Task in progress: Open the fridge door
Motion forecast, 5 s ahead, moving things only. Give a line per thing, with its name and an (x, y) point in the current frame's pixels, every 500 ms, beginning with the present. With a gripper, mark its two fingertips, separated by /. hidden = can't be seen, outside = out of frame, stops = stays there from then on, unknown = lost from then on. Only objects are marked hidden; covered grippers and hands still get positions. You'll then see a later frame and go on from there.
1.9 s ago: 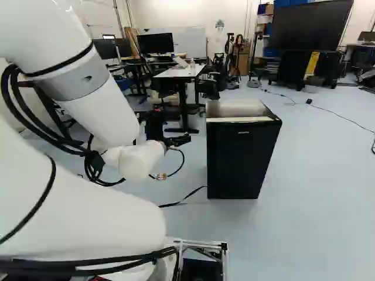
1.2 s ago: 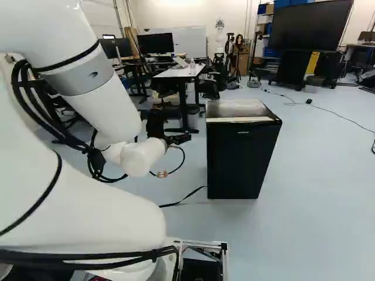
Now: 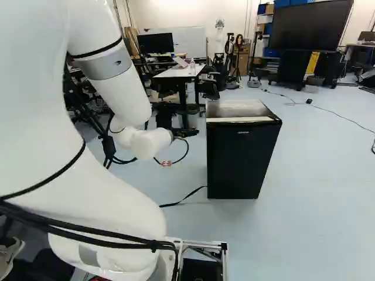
robot's right gripper: (170, 127)/(194, 129) (177, 126)/(200, 130) (185, 124)/(207, 131) (192, 122)/(213, 130) (197, 121)/(217, 129) (199, 120)/(219, 130) (197, 121)/(215, 132) (194, 121)/(211, 133) (197, 120)/(212, 133) (202, 121)/(214, 135) (205, 122)/(215, 139)

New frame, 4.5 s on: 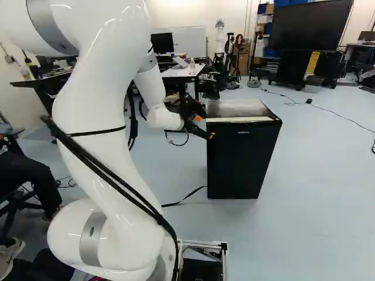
black mini fridge door: (240, 159) (240, 159) (240, 159) (240, 159) (241, 159) (242, 163) (245, 168) (248, 172) (250, 174) stops
robot's right gripper: (202, 121)/(214, 135) (205, 122)/(215, 139) (205, 122)/(215, 139) (208, 123)/(216, 140) (209, 125)/(216, 143) (213, 133)/(215, 154) (217, 148)/(211, 171) (221, 156)/(212, 180) (227, 156)/(217, 182) (229, 155)/(219, 181) (236, 151)/(229, 176)

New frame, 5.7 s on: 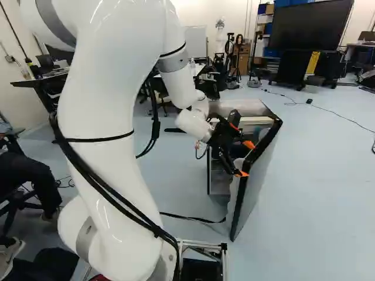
black mini fridge door: (254, 178) (258, 181) (268, 185) (278, 188) (285, 188) stops
robot's right gripper: (253, 150)/(247, 177) (266, 153)/(259, 181) (280, 158)/(272, 186) (294, 162)/(285, 192) (310, 168)/(300, 198) (312, 167)/(304, 199) (295, 160)/(295, 192) (279, 156)/(285, 187) (268, 154)/(278, 184) (264, 151)/(276, 180) (251, 145)/(267, 170)

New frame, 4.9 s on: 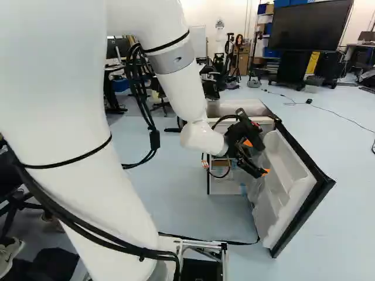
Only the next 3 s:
robot's right gripper: (255, 146)/(269, 172) (236, 138)/(254, 159) (209, 132)/(231, 145) (185, 131)/(210, 137) (170, 132)/(195, 135) (162, 134)/(188, 135) (161, 134)/(187, 135)

